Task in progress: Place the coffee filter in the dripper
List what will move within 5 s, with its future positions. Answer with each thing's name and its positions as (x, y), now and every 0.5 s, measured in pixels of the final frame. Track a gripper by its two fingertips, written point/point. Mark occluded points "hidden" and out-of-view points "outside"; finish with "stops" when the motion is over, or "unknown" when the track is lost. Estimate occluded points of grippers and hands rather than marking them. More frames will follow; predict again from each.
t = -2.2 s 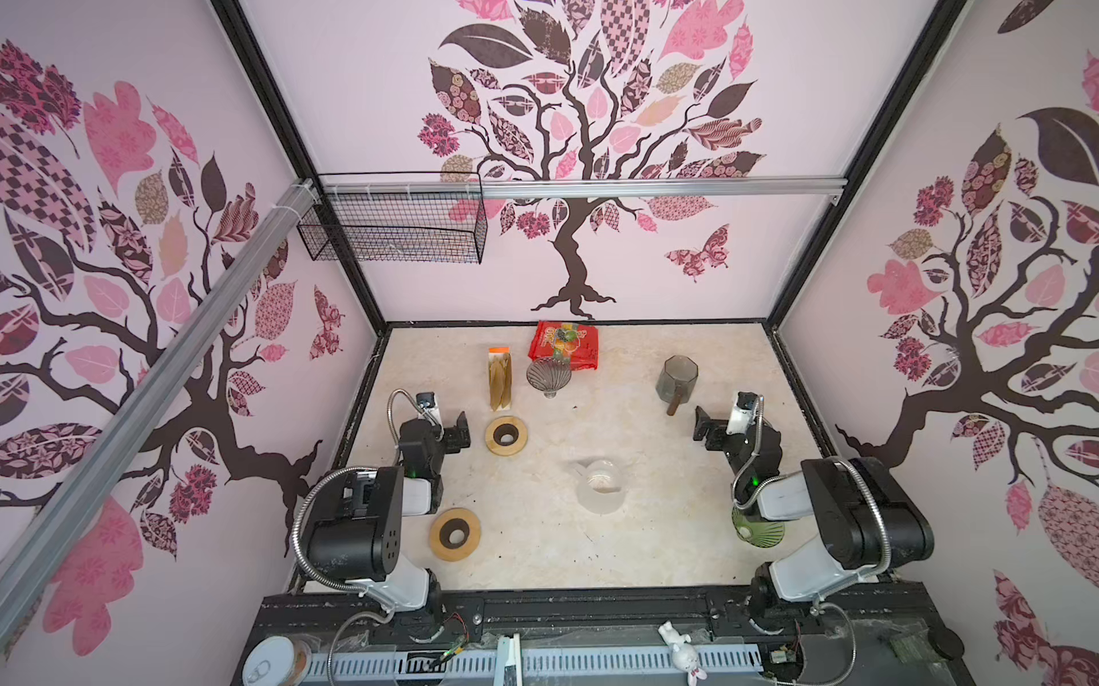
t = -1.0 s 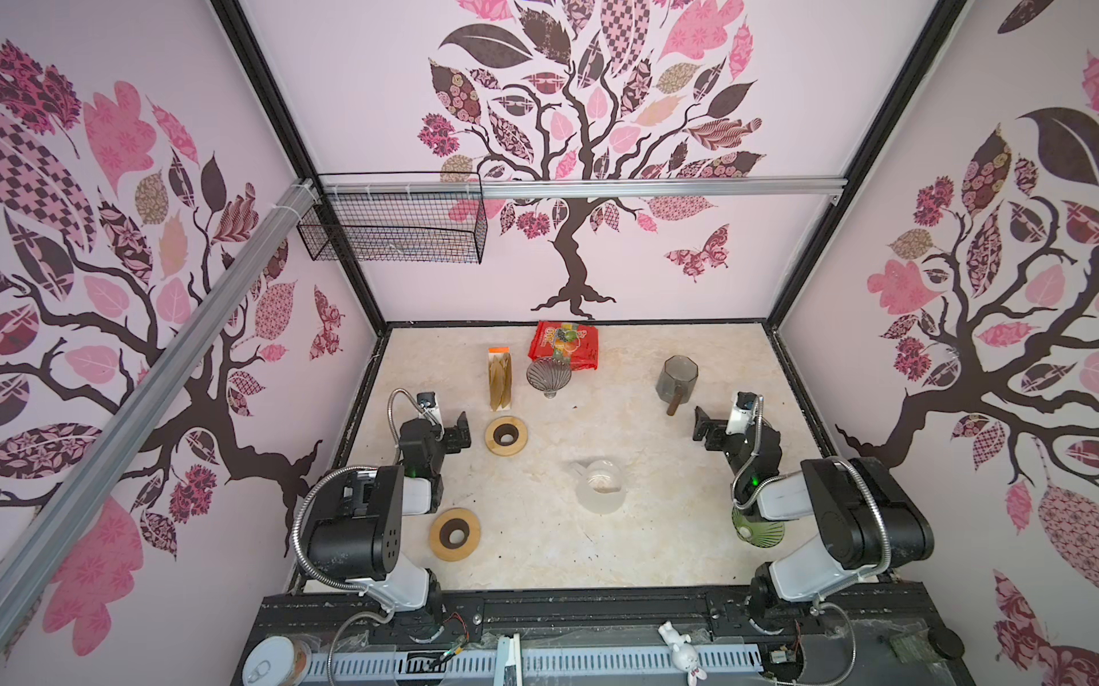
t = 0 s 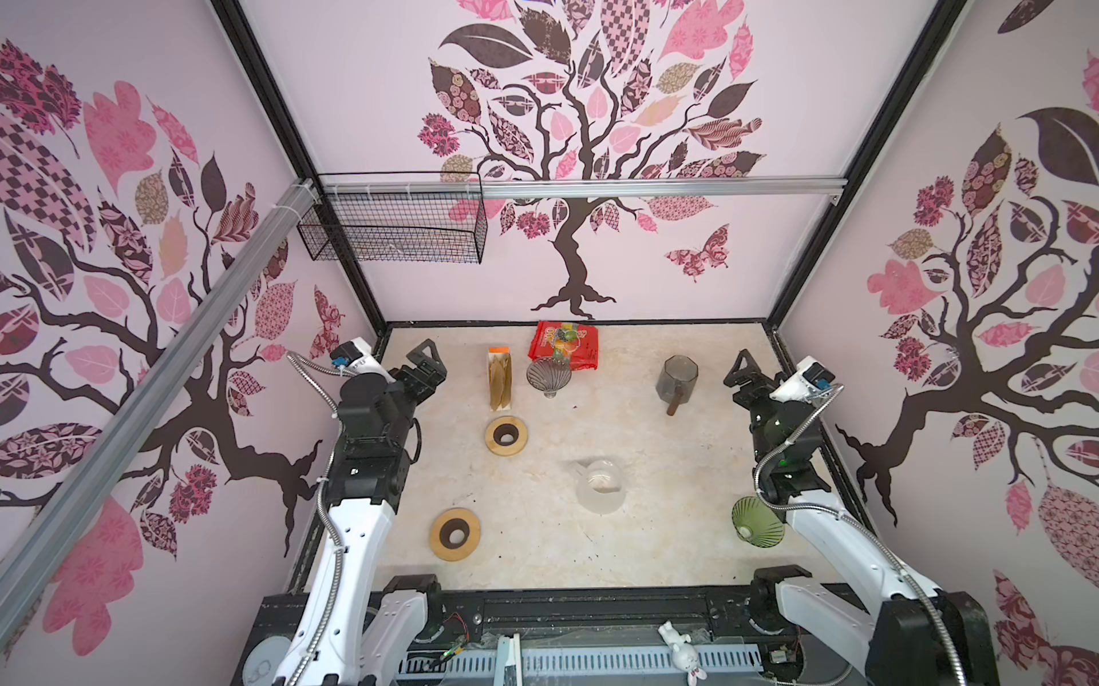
grey glass carafe with wooden handle: (677, 381) (677, 381) (677, 381) (677, 381) (677, 381) (662, 384) (645, 392) (629, 406) stops
left gripper: (431, 340)/(422, 346) (481, 385)/(473, 385) (560, 439)/(549, 427) (555, 439)/(546, 429) (549, 434)/(541, 425) (544, 429)/(536, 421) (540, 425)/(531, 418) (538, 424)/(529, 417) (538, 423)/(529, 417) (536, 422)/(528, 416) (520, 426)/(510, 418)
right gripper: (740, 352)/(750, 353) (728, 352)/(740, 347) (673, 384)/(685, 369) (671, 388)/(682, 374) (671, 394)/(680, 388) (656, 398)/(666, 392) (641, 407)/(652, 402) (629, 424)/(639, 418) stops

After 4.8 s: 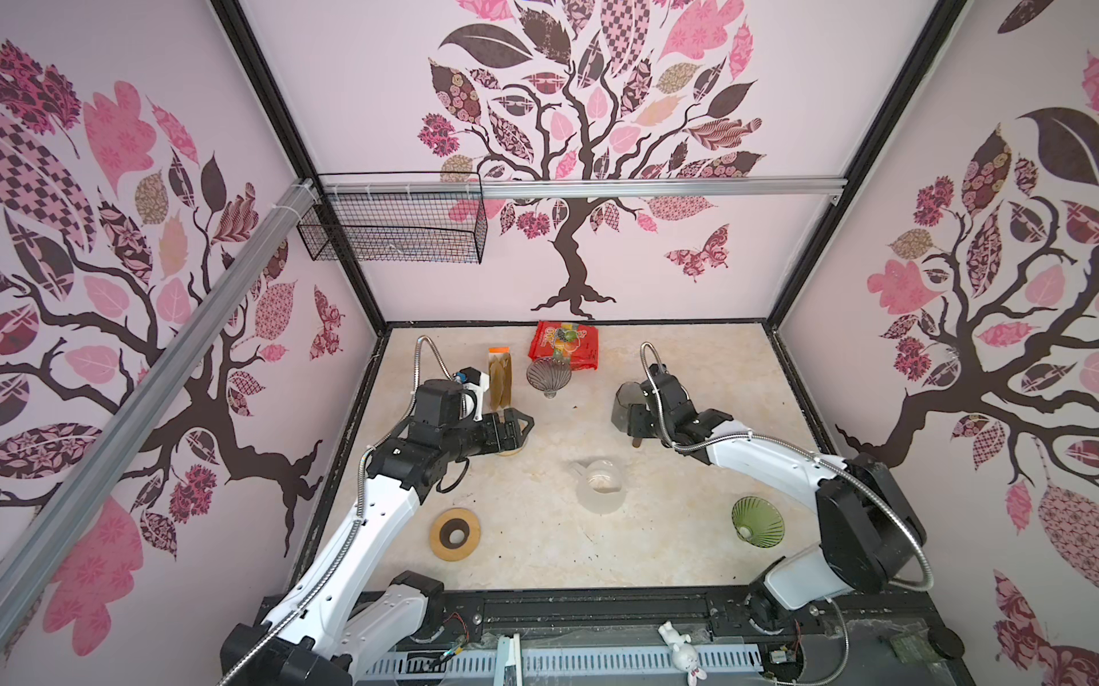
wooden ring dripper holder: (505, 436) (505, 436) (505, 436) (505, 436) (506, 434) (508, 431) (509, 428) (520, 412) (555, 396) (616, 396) (632, 393)
left gripper: (534, 422)/(525, 415) (498, 432)/(486, 424) (486, 436)/(474, 427) (493, 437)/(484, 430) (497, 436)/(491, 431) (499, 435)/(493, 429) (501, 433)/(495, 428) (511, 416)/(506, 411) (545, 398)/(541, 393) (606, 395)/(604, 388) (622, 392)/(619, 385)
right gripper: (627, 425)/(640, 413) (630, 423)/(638, 410) (633, 427)/(637, 412) (634, 433)/(637, 417) (634, 435)/(637, 419) (635, 436)/(638, 420) (635, 437)/(639, 421) (640, 436)/(642, 420) (649, 437)/(648, 419) (658, 440)/(653, 420) (659, 444)/(654, 424)

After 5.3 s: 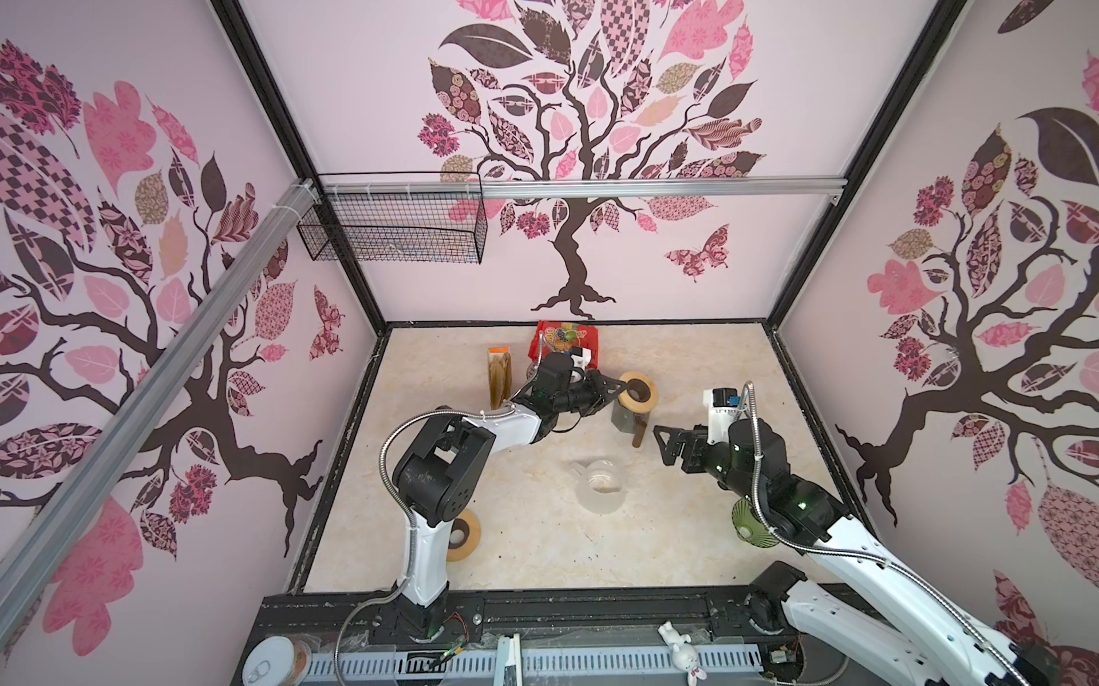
left gripper: (625, 389)/(622, 382) (625, 388)/(622, 382) (625, 388)/(622, 382) (624, 388)/(620, 382) (623, 389)/(619, 382) (620, 392)/(618, 382) (617, 394)/(614, 380) (619, 391)/(615, 378) (622, 388)/(618, 376) (626, 384)/(621, 374) (600, 372)/(594, 361)

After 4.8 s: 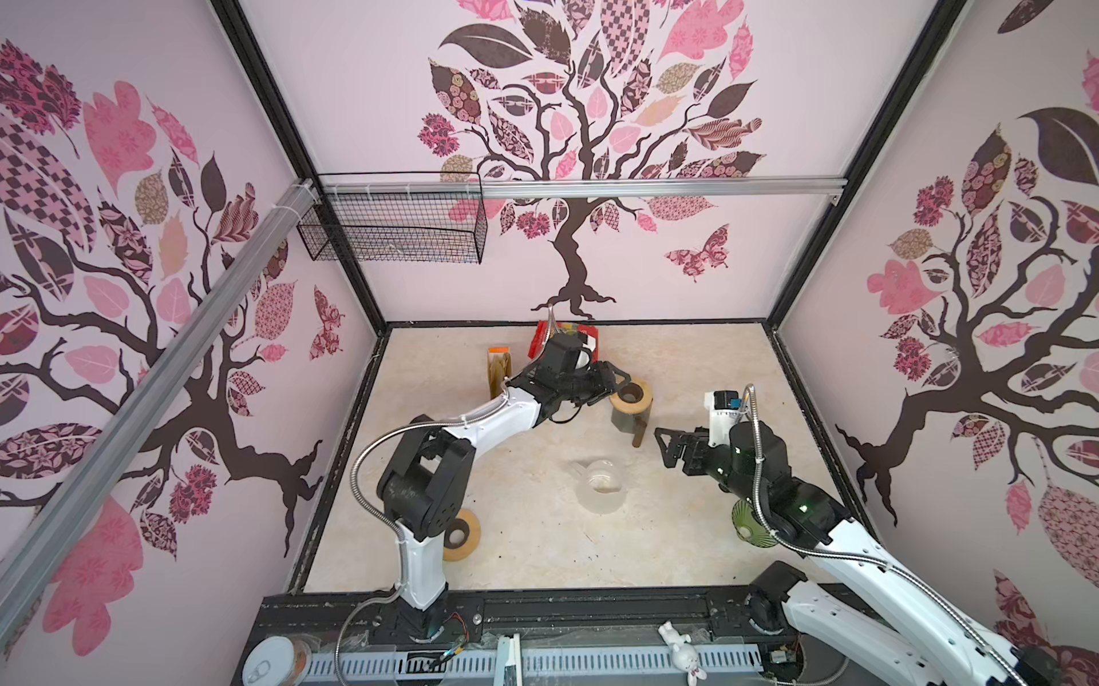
grey ribbed glass dripper: hidden (548, 374) (548, 374) (548, 374) (548, 374) (548, 374) (549, 372) (555, 366) (585, 368) (627, 377) (633, 375)
left gripper: (629, 381)/(623, 372) (556, 358)/(549, 345) (546, 380)/(542, 366) (543, 380)/(539, 368) (544, 379)/(539, 369) (544, 376)/(539, 370) (545, 374)/(540, 369) (546, 369)/(541, 365) (570, 371)/(566, 367) (610, 376)/(607, 371) (616, 372)/(613, 367)

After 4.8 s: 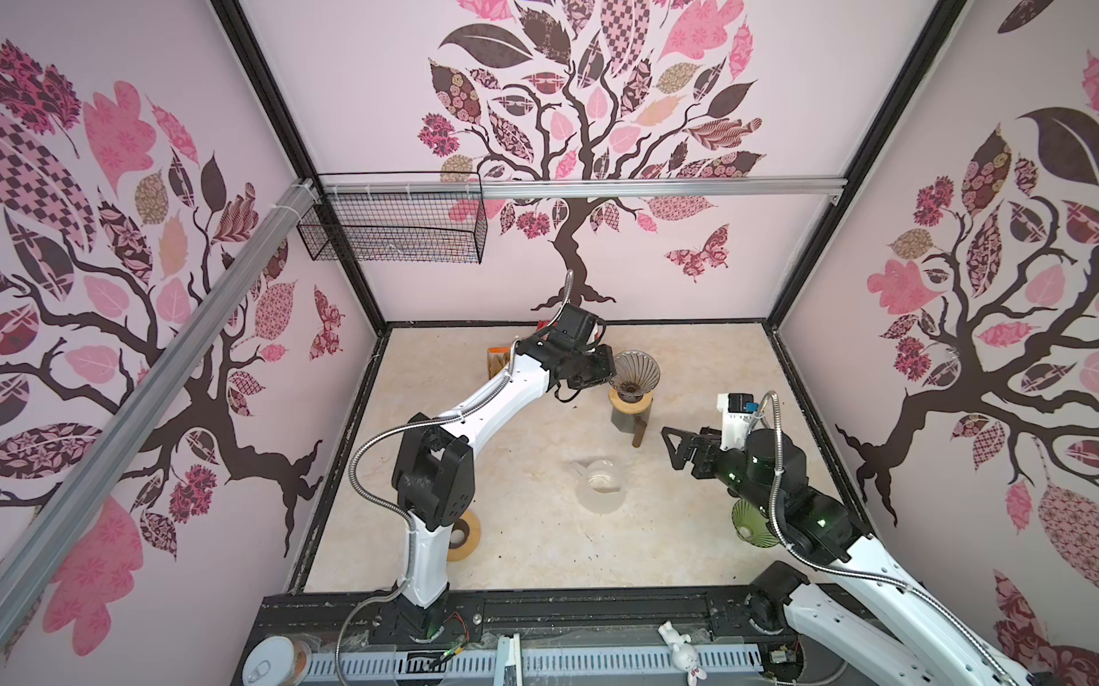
right gripper: (668, 449)/(661, 429) (668, 449)/(661, 429) (665, 423)/(661, 404) (662, 396)/(661, 380) (660, 385)/(661, 369) (658, 382)/(660, 367) (656, 381)/(659, 365) stops

